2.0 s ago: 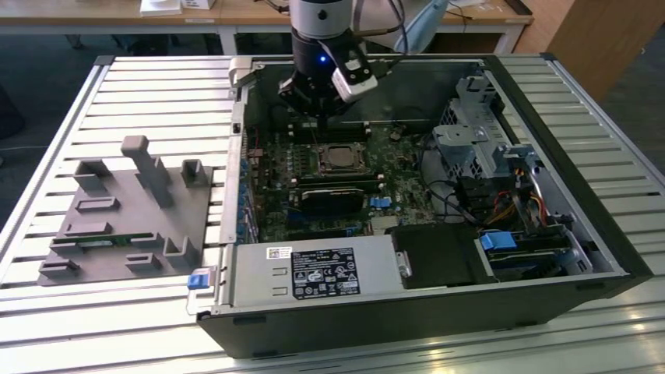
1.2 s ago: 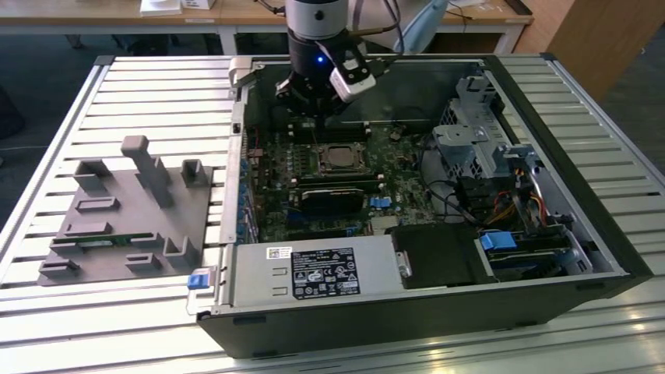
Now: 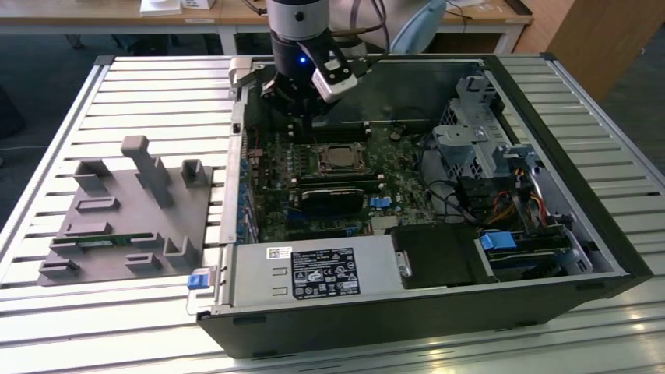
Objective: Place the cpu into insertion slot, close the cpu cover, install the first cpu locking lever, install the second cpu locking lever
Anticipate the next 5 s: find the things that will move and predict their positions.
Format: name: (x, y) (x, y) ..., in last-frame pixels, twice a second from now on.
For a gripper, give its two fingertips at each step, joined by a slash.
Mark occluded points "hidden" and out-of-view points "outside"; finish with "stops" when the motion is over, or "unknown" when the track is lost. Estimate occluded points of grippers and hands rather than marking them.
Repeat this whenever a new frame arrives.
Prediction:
metal cpu locking lever: (315, 133) (315, 133) (315, 133) (315, 133) (315, 133) (315, 133) (315, 133) (317, 133) (320, 132) (336, 136) (336, 136)
gripper: (308, 131)/(307, 131) (305, 129)/(305, 129) (303, 128)/(302, 128) (303, 126)/(302, 126) (303, 125)/(302, 125) (304, 125)/(304, 125) (306, 125)/(306, 125) (310, 125)/(310, 125) (317, 125)/(316, 125) (323, 125)/(322, 125) (323, 123)/(322, 123)

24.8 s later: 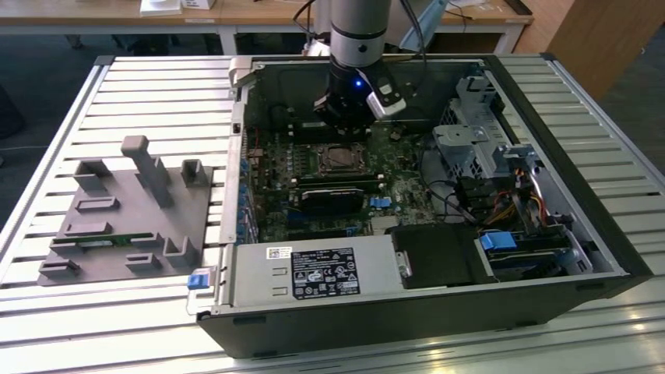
gripper: (347, 141)/(347, 141) (348, 137)/(347, 137) (348, 136)/(347, 137) (349, 141)/(348, 141) (349, 146)/(349, 146) (350, 145)/(349, 145) (350, 143)/(350, 143) (351, 148)/(351, 148) stops

